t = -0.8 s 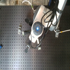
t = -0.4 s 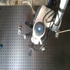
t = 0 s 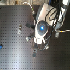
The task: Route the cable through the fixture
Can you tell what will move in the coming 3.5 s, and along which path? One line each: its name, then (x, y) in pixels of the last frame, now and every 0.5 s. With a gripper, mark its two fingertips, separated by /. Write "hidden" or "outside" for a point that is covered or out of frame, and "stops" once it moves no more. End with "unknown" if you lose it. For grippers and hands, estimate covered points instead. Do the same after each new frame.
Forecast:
white cable with colored bands: (42, 26) (41, 24) (41, 22) (41, 22) (40, 22) (40, 21) (41, 22) (41, 22)
robot's right gripper: (39, 32)/(39, 31) (38, 29)/(38, 29) (37, 28)/(38, 27) (37, 28)/(38, 28) (37, 26)/(37, 26) (38, 27)/(38, 27) (38, 29)/(38, 29) (38, 27)/(39, 27)

